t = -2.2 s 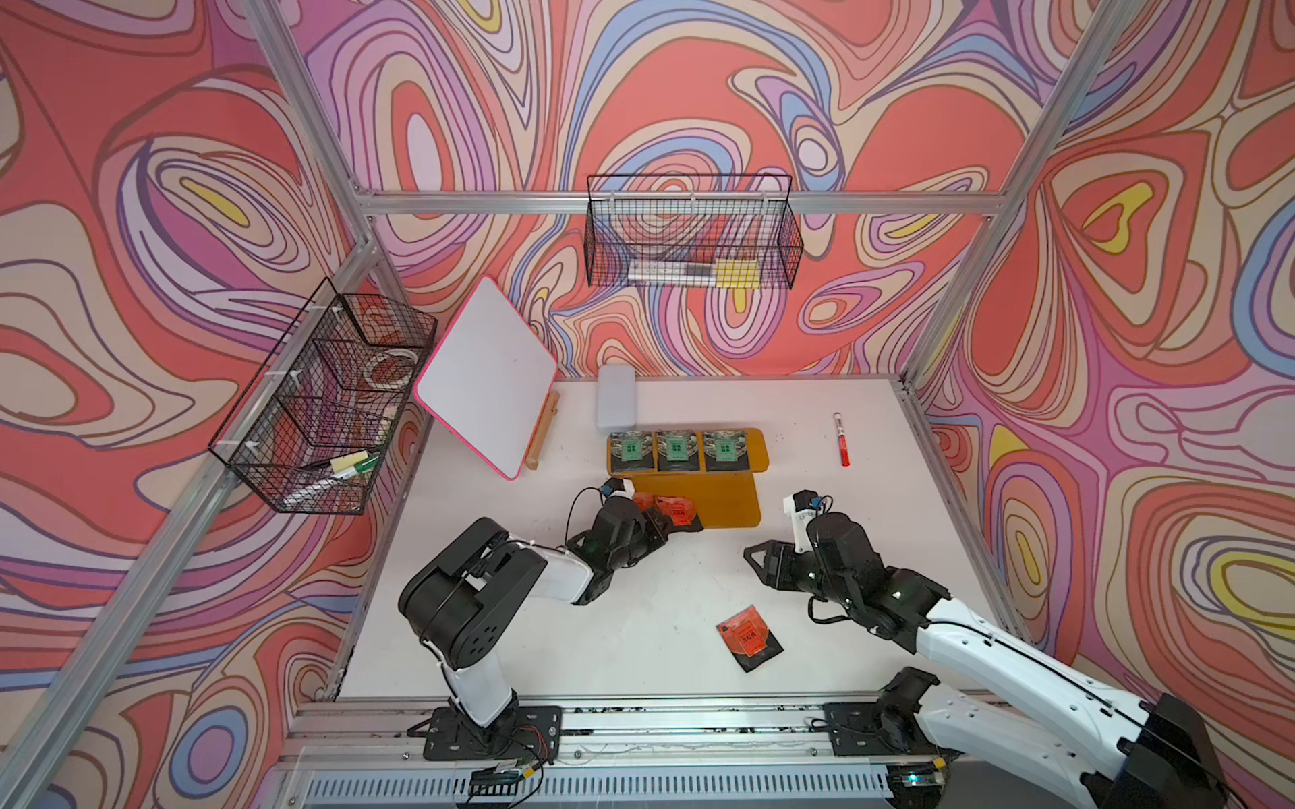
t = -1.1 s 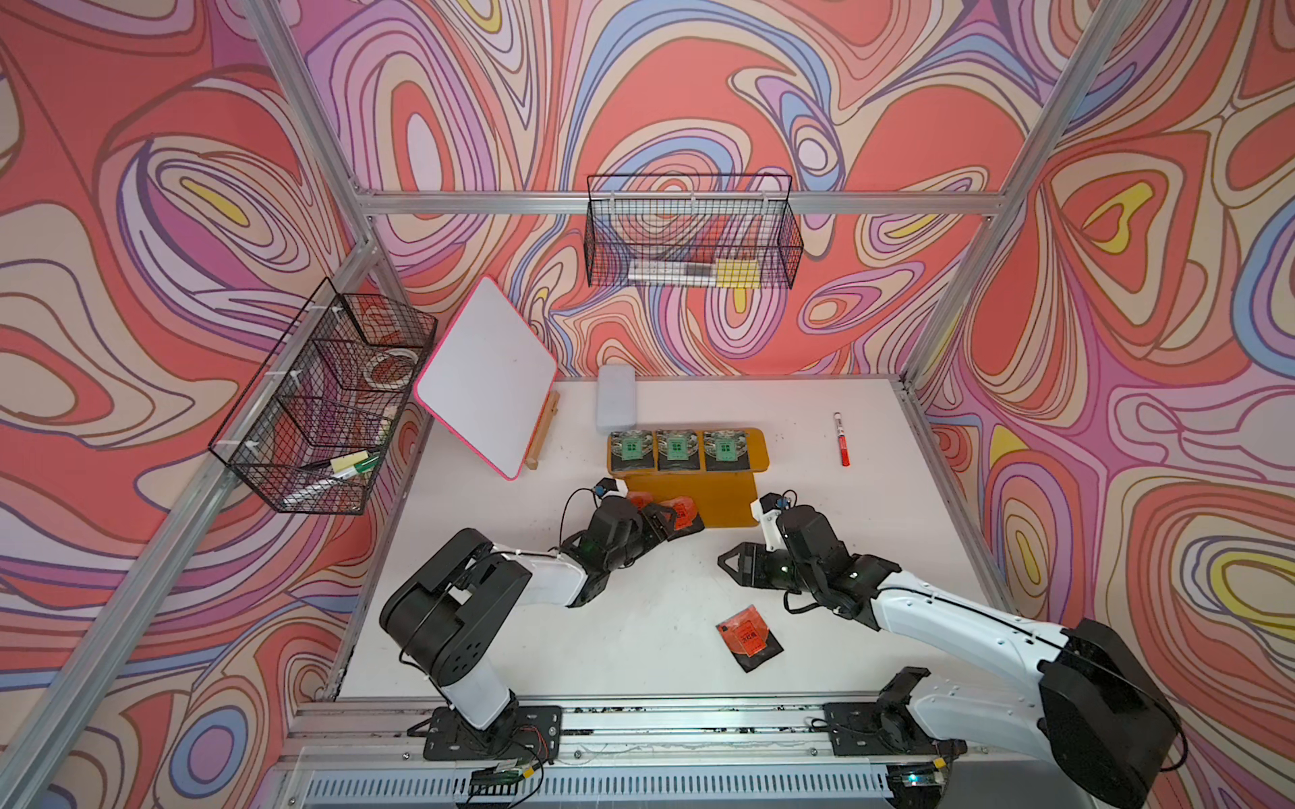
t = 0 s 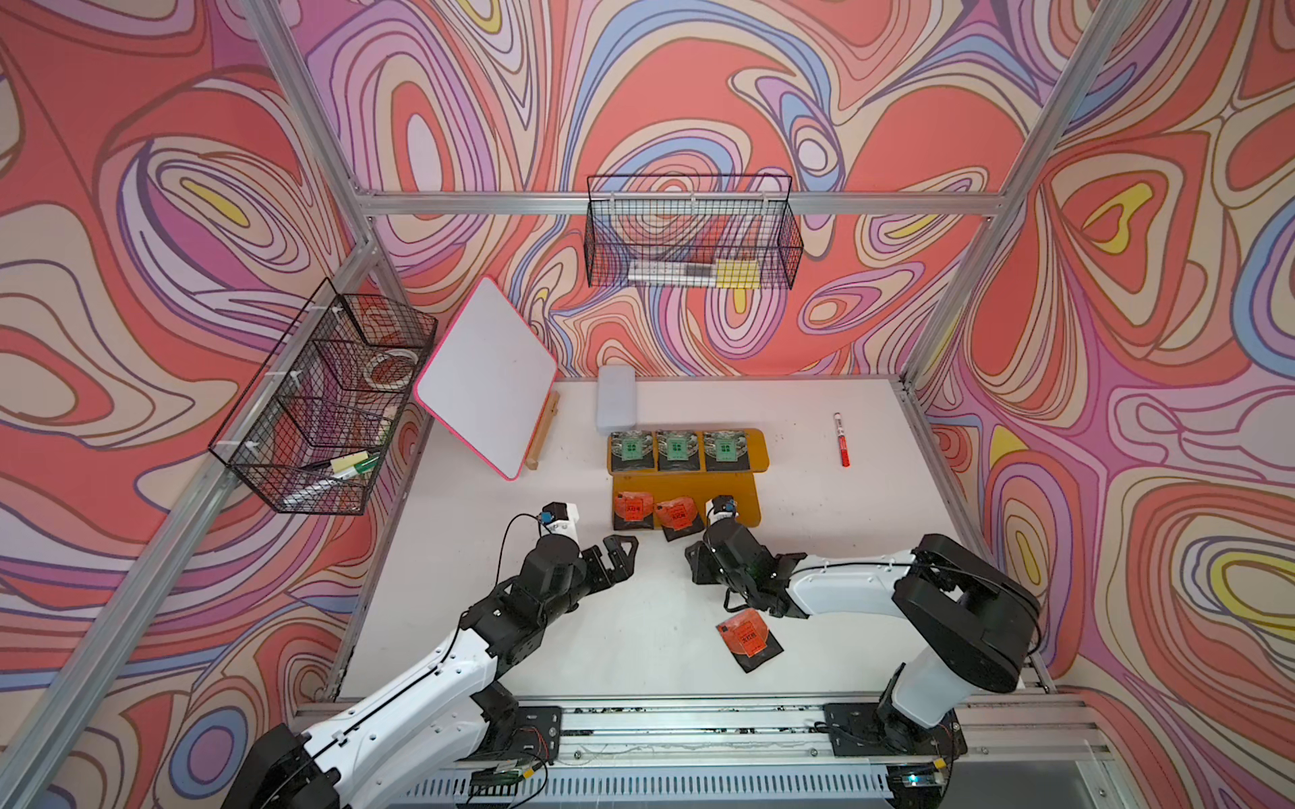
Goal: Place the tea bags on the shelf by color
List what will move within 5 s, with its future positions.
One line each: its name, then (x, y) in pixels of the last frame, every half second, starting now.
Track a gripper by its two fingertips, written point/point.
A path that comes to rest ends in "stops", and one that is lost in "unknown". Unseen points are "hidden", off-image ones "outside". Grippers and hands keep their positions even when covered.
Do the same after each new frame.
robot's left gripper: (596, 555)/(635, 540) (588, 564)/(629, 549) (587, 565)/(628, 551) (586, 568)/(628, 553) (586, 567)/(627, 553) (587, 567)/(628, 553) (601, 575)/(641, 566) (632, 592)/(674, 591) (651, 602)/(695, 602) (658, 606)/(702, 607) (659, 608)/(704, 609)
robot's right gripper: (687, 552)/(699, 552) (684, 544)/(694, 543) (679, 539)/(688, 539) (672, 534)/(681, 534) (668, 533)/(676, 533) (664, 535)/(677, 535) (681, 545)/(701, 545) (726, 573)/(750, 573) (747, 611)/(775, 612) (757, 633)/(786, 638) (755, 644)/(784, 650)

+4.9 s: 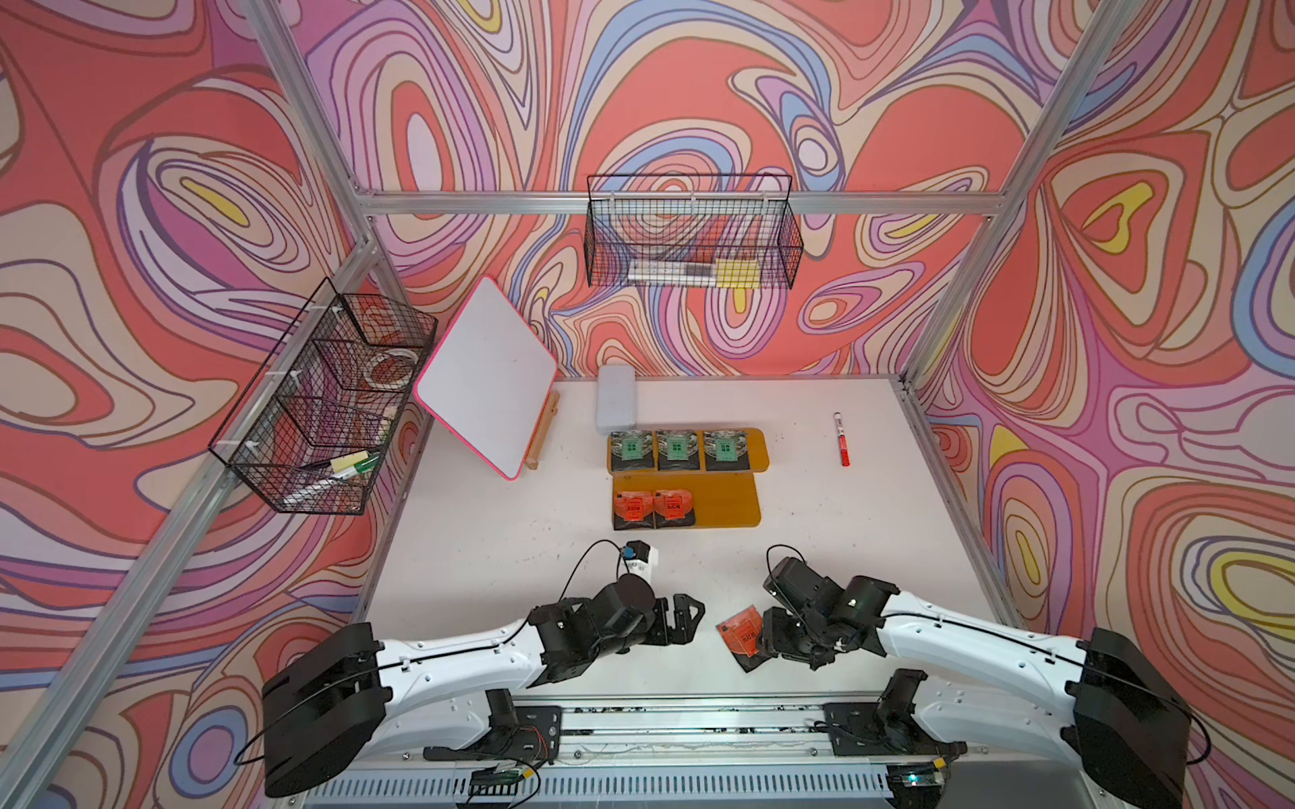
red tea bag: (747, 637) (732, 629) (723, 623) (718, 621) (716, 618) (715, 615) (716, 610) (715, 593) (715, 575) (716, 568) (711, 563)
robot's left gripper: (659, 608)/(704, 609) (660, 611)/(703, 610) (674, 616)/(707, 612) (684, 620)/(711, 613) (694, 617)/(715, 609) (700, 616)/(707, 614) (703, 614)/(705, 613) (698, 581)/(700, 581) (698, 575)/(699, 575) (700, 571)/(701, 571) (695, 563)/(696, 563)
robot's right gripper: (759, 644)/(788, 650) (741, 642)/(767, 649) (730, 636)/(752, 643) (726, 635)/(748, 642) (724, 635)/(745, 642) (723, 635)/(744, 642) (730, 628)/(754, 635) (728, 581)/(750, 586) (718, 565)/(734, 572) stops

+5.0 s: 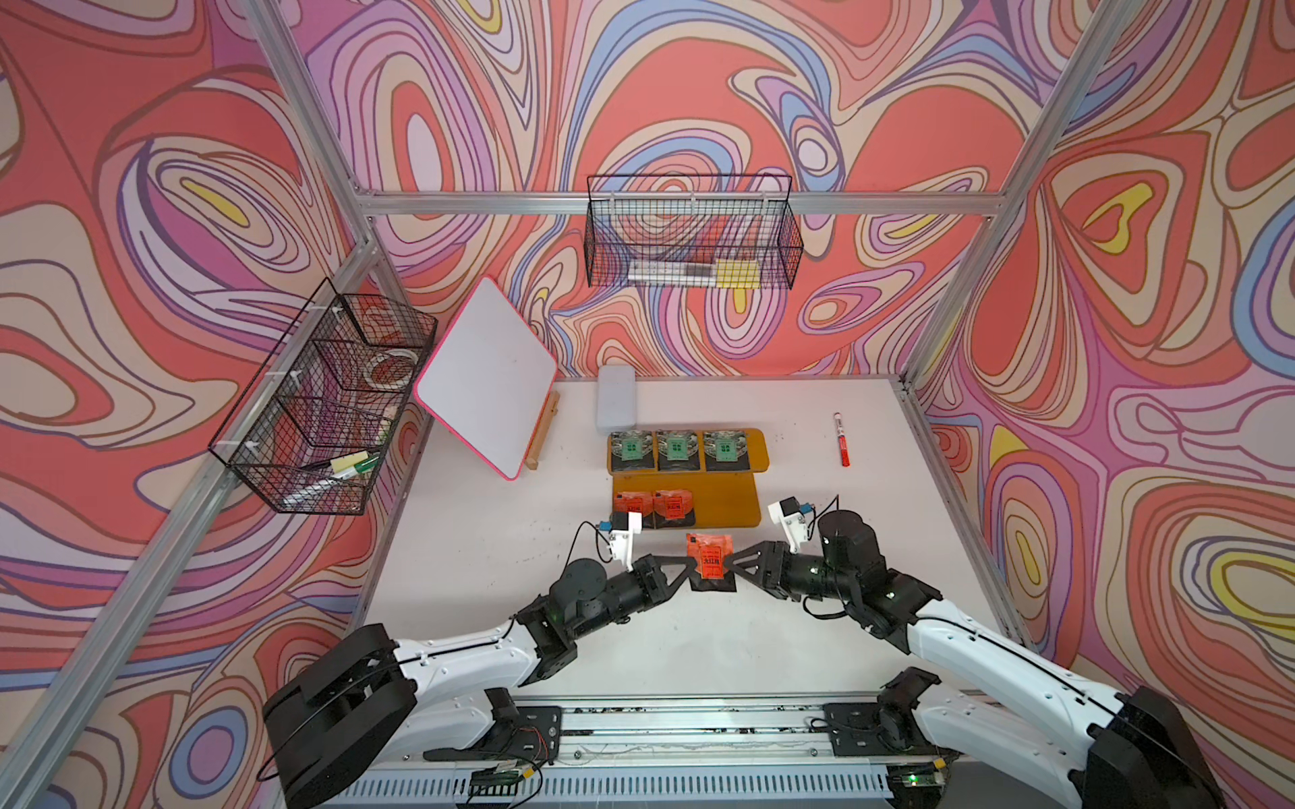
red tea bag: (710, 562) (706, 558) (708, 558) (713, 554) (725, 538) (741, 522) (741, 509) (736, 507) (732, 504) stops
robot's left gripper: (694, 563)/(695, 563) (690, 561)/(691, 560) (690, 560)/(691, 560) (667, 571)/(690, 557) (629, 567)/(669, 556) stops
robot's right gripper: (726, 561)/(736, 569) (720, 558)/(725, 564) (722, 559)/(723, 560) (724, 556)/(725, 557) (738, 543)/(739, 543) (752, 522)/(753, 523) (753, 508)/(754, 509) (747, 510)/(748, 510) (744, 503)/(745, 504) (740, 506)/(741, 507) (731, 506)/(731, 507)

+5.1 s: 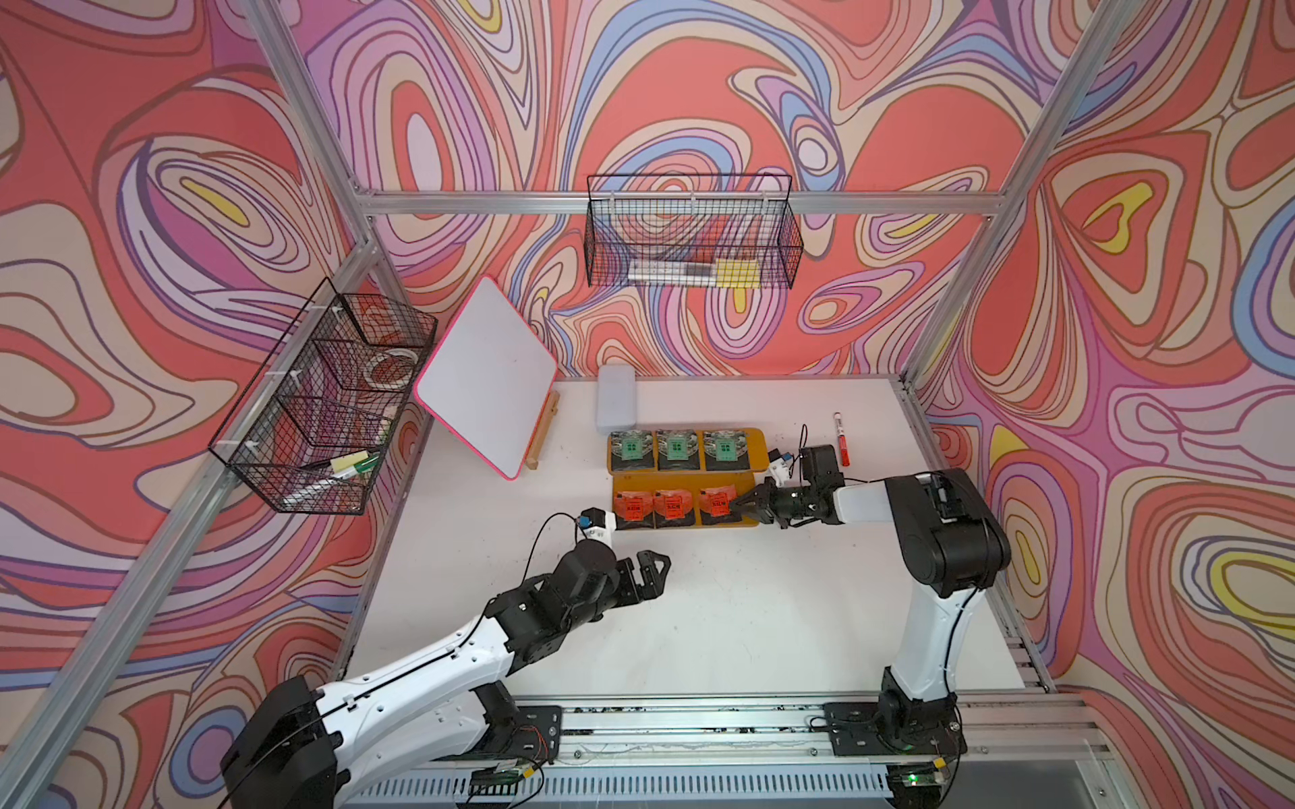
robot's left gripper: (625, 570)/(669, 561) (625, 568)/(668, 558) (625, 568)/(668, 558) (625, 567)/(667, 557) (623, 568)/(665, 557) (622, 567)/(665, 557) (595, 529)/(646, 531) (557, 486)/(614, 502) (492, 491)/(546, 493) (501, 498)/(550, 499) (500, 486)/(549, 486)
robot's right gripper: (730, 506)/(731, 507) (727, 503)/(731, 507) (728, 502)/(733, 507) (730, 505)/(735, 511) (732, 504)/(738, 510) (746, 504)/(753, 511) (770, 495)/(795, 509) (804, 489)/(847, 496) (824, 475)/(876, 481) (824, 468)/(878, 471) (818, 464)/(869, 466)

